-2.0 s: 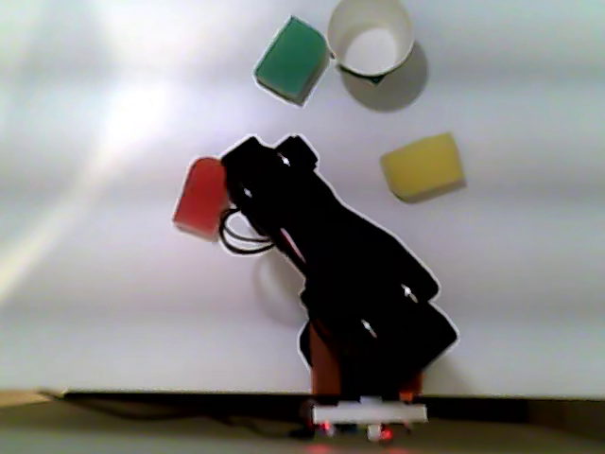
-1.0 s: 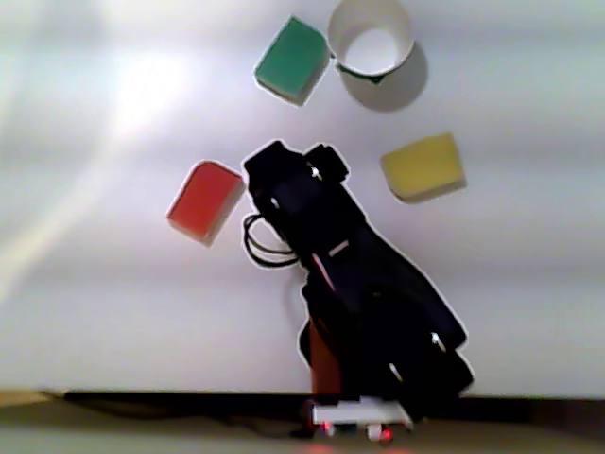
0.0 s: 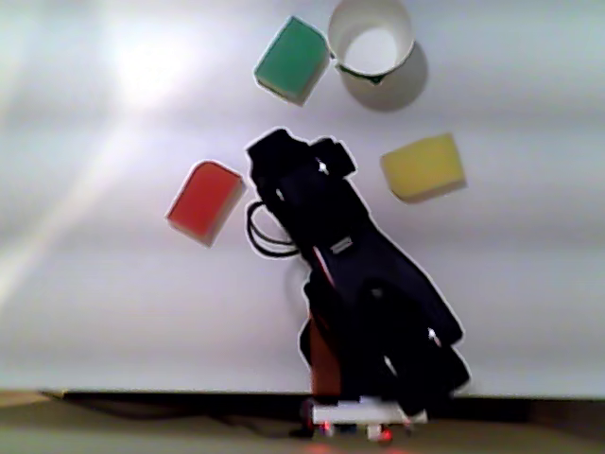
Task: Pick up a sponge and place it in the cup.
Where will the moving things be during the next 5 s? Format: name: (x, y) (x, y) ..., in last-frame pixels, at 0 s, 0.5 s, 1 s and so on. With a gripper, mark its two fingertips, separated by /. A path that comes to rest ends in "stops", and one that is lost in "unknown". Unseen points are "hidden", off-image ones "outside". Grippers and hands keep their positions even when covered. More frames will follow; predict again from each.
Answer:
red sponge: (205, 202) (205, 202) (196, 201) (161, 169) (207, 132) (320, 75) (389, 27) hidden (372, 39) stops
black robot gripper: (265, 173)/(295, 158) (170, 194)/(199, 159) (174, 208)/(204, 170) (160, 183)/(185, 152) (213, 144)/(235, 126) (318, 77)/(343, 71) (368, 21)/(400, 22) (346, 23)/(383, 21) (355, 132)/(380, 132) (366, 174)/(384, 174) (368, 178)/(385, 178)

